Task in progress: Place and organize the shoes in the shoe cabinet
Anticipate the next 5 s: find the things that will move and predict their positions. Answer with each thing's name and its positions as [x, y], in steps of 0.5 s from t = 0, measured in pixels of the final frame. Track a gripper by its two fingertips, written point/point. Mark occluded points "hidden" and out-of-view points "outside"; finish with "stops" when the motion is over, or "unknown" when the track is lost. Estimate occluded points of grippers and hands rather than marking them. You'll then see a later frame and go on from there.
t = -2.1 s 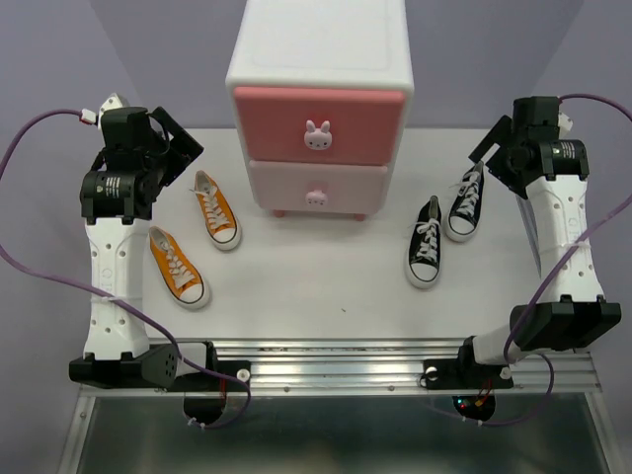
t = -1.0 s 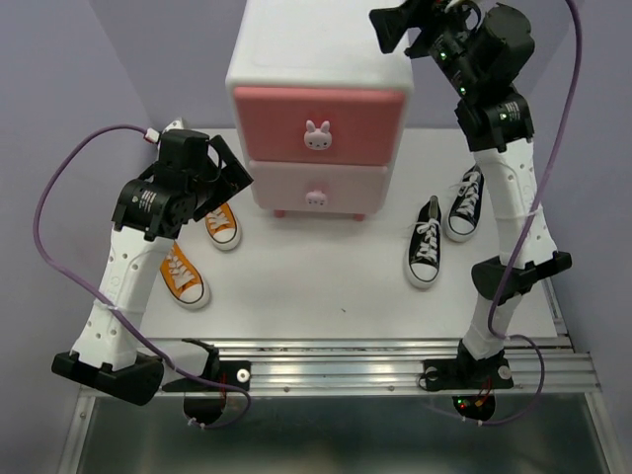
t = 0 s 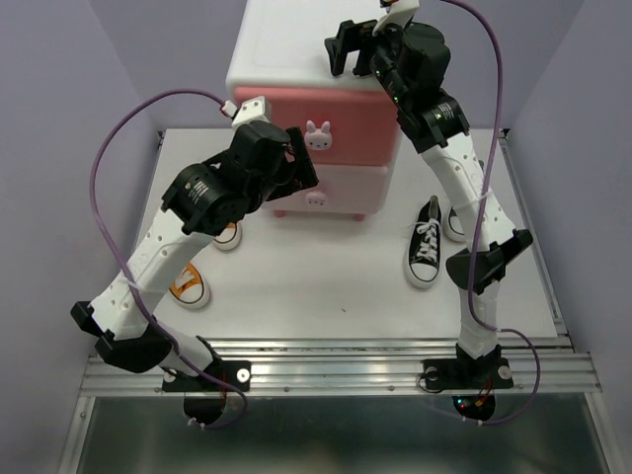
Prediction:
dark pink drawer with bunny knob: [319, 122] [319, 122] [317, 127] [312, 138] [308, 149] [313, 169] [316, 175] stops
robot's left gripper: [272, 181]/[312, 169] [299, 144]/[339, 135] [298, 131]/[333, 122] [300, 133]/[325, 128] [288, 178]/[313, 173] [305, 234]/[330, 226] [307, 259]/[307, 259] [301, 216]/[301, 216] [278, 154]/[308, 130] [251, 74]/[283, 42] [213, 80]/[242, 49]
robot's right gripper: [326, 44]/[366, 33] [324, 48]/[364, 36] [323, 52]/[362, 39] [323, 53]/[361, 40] [322, 56]/[361, 43] [324, 57]/[363, 44] [323, 56]/[362, 43] [323, 54]/[363, 41] [329, 55]/[368, 46] [372, 74]/[414, 72] [378, 131]/[415, 131]

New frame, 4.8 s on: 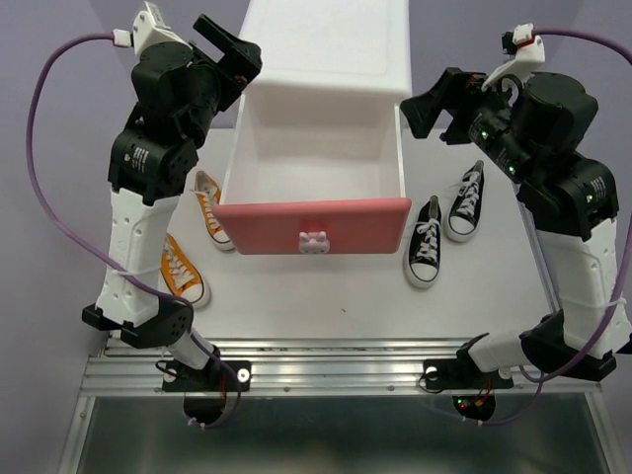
dark pink drawer with bunny knob: [315, 176] [318, 177] [321, 179] [321, 180] [318, 180] [311, 174] [307, 169] [318, 176] [327, 180] stops
robot's left gripper: [225, 78]/[255, 46] [211, 83]/[242, 54] [225, 89]/[256, 64] [228, 86]/[250, 65] [225, 79]/[233, 69] [228, 81]/[235, 71] [230, 82]/[235, 74] [234, 86]/[238, 80] [238, 89]/[243, 82] [242, 98]/[258, 80] [243, 157]/[257, 140]
robot's right gripper: [400, 101]/[441, 100] [373, 143]/[395, 145] [387, 149]/[393, 151] [383, 149]/[388, 152] [382, 149]/[386, 153] [374, 141]/[378, 147] [377, 134]/[381, 139] [385, 137]/[390, 140] [395, 153]/[401, 154] [393, 146]/[399, 147] [366, 130]/[402, 135]

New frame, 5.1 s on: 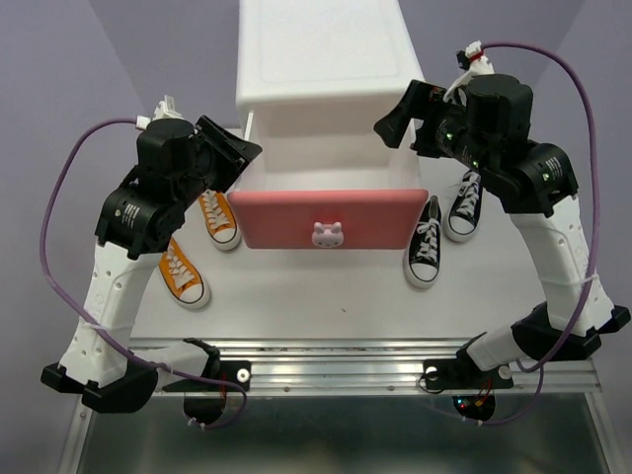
dark pink drawer with bunny knob: [328, 176] [336, 173] [343, 168] [334, 166] [329, 163] [318, 163] [312, 163] stops
black sneaker: [425, 244] [425, 244] [425, 244] [425, 244] [425, 244] [425, 244] [425, 244] [425, 244] [425, 244] [425, 244] [428, 220]
robot's left gripper: [247, 162]/[260, 147] [257, 153]/[269, 140] [264, 123]/[274, 110] [250, 123]/[267, 100] [247, 124]/[271, 96] [241, 121]/[264, 91] [216, 92]/[240, 62] [135, 103]/[154, 63] [167, 185]/[188, 151] [166, 203]/[187, 168] [171, 206]/[194, 173]
robot's right gripper: [377, 122]/[414, 129] [396, 86]/[438, 98] [376, 77]/[419, 81] [339, 97]/[374, 93] [337, 132]/[367, 131] [376, 113]/[417, 120] [369, 63]/[406, 67] [415, 117]/[449, 137] [418, 199]/[453, 209] [421, 235]/[435, 238] [432, 221]/[433, 221]

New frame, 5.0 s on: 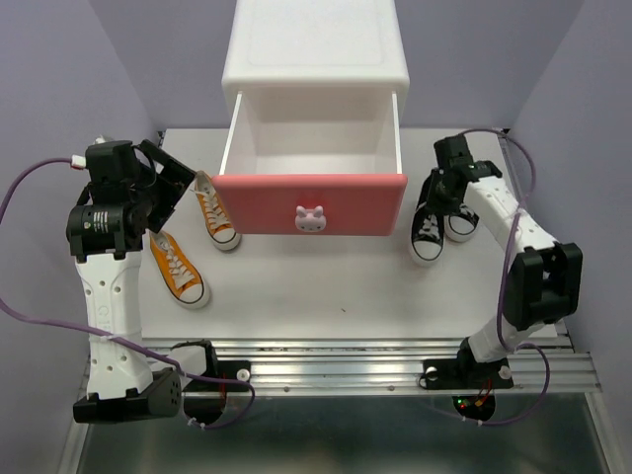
black sneaker: [429, 218] [442, 69] [383, 54] [288, 106] [270, 146] [282, 149] [284, 152] stops
robot's left gripper: [172, 206]/[194, 173] [175, 202]/[198, 170] [177, 199]/[201, 168] [181, 207]/[204, 176] [183, 206]/[205, 175] [184, 207]/[205, 176] [183, 207]/[204, 175] [182, 207]/[203, 175] [182, 207]/[203, 175] [182, 211]/[203, 180] [183, 232]/[205, 201]
robot's right gripper: [434, 211]/[435, 211] [479, 45]/[480, 45] [332, 28]/[332, 28] [275, 118]/[276, 118] [279, 157]/[280, 157] [288, 157]/[289, 157] [284, 155]/[287, 155] [259, 142]/[295, 141] [318, 63]/[363, 54] [464, 63]/[507, 81] [463, 171]/[495, 186]

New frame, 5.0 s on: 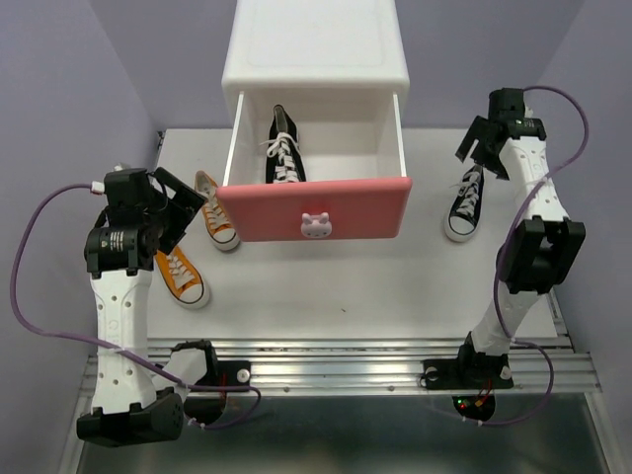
black sneaker: [465, 203] [465, 203] [464, 199] [490, 66] [385, 30] [310, 92] [311, 136] [308, 149] [331, 142] [329, 144] [327, 147]
robot's right gripper: [467, 160]/[499, 175] [459, 188]/[487, 202] [465, 205]/[466, 205] [491, 80]/[491, 81] [404, 12]/[404, 13] [320, 121]/[320, 121] [325, 162]/[326, 162] [324, 172]/[325, 172] [344, 157]/[345, 157] [333, 158]/[335, 158] [337, 159]/[338, 158]

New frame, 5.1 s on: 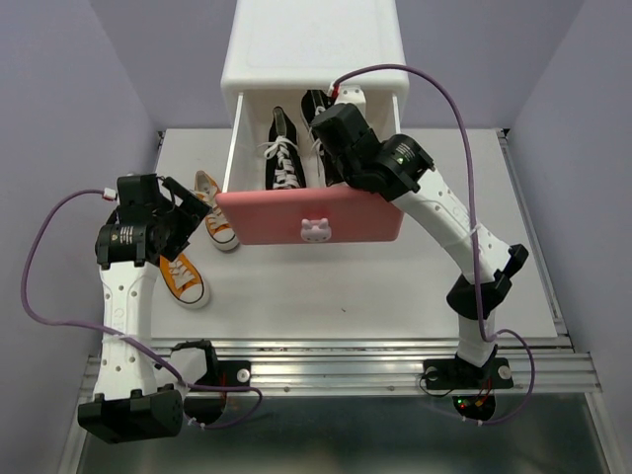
robot's left gripper: [187, 240]/[210, 210] [186, 241]/[209, 211] [187, 233]/[209, 203] [177, 154]/[201, 124] [183, 141]/[205, 112] [179, 176]/[203, 147] [186, 196]/[209, 166] [186, 198]/[208, 167] [184, 201]/[206, 171] [186, 209]/[207, 179] [187, 212]/[208, 181]
robot's right gripper: [334, 160]/[335, 160] [307, 158]/[338, 156] [295, 135]/[333, 127] [267, 184]/[283, 161] [283, 178]/[306, 154] [291, 144]/[337, 136] [307, 142]/[349, 135] [325, 148]/[331, 146] [341, 131]/[345, 130] [295, 145]/[333, 132] [301, 153]/[337, 141]

